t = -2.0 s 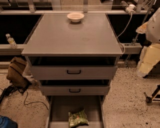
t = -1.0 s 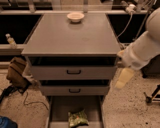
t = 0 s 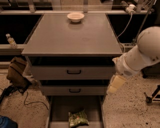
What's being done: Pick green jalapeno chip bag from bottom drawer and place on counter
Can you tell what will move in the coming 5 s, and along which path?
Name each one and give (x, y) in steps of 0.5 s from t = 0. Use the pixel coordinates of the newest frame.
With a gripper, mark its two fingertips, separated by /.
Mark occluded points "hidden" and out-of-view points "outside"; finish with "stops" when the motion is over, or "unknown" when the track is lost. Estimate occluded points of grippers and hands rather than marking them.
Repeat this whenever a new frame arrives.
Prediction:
robot gripper with tan fingers: (109, 94)/(113, 60) (96, 107)/(103, 78) (89, 113)/(100, 88) (89, 117)/(100, 90) (91, 124)/(103, 104) (93, 127)/(105, 115) (90, 127)/(103, 115) (89, 127)/(102, 114) (86, 127)/(98, 109) (81, 125)/(92, 106) (80, 124)/(91, 104)

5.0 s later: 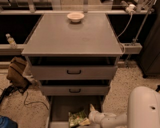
green jalapeno chip bag: (78, 119) (78, 119) (78, 119) (78, 119) (76, 120) (76, 117) (78, 113) (77, 115) (74, 113) (70, 109) (67, 107)
robot gripper with tan fingers: (80, 124)/(91, 104) (78, 125)/(88, 106) (76, 127)/(86, 108) (75, 127)/(83, 110) (75, 125)/(82, 112) (77, 120)/(82, 111) (79, 117)/(84, 109) (78, 119)/(83, 111) (76, 118)/(81, 109) (73, 116)/(79, 105) (70, 114)/(75, 101)

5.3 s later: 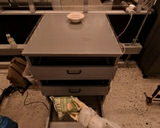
green jalapeno chip bag: (64, 105) (63, 83) (63, 75) (63, 69) (61, 53) (60, 37) (66, 25) (70, 28) (74, 32) stops
robot gripper with tan fingers: (68, 112)/(73, 99) (67, 90)/(72, 77) (67, 81)/(71, 68) (66, 75)/(71, 62) (65, 59)/(69, 46) (64, 43)/(67, 29) (69, 30)/(72, 17) (72, 34)/(77, 22) (75, 38)/(82, 27) (75, 39)/(81, 29) (75, 39)/(82, 29)

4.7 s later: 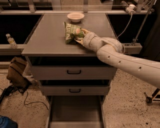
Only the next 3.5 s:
green jalapeno chip bag: (74, 32) (74, 32) (75, 32) (77, 31) stops
robot gripper with tan fingers: (74, 39)/(81, 29) (75, 39)/(82, 29) (75, 40)/(84, 27) (74, 40)/(87, 23) (73, 41)/(89, 20) (78, 35)/(95, 15) (94, 18)/(112, 0) outside

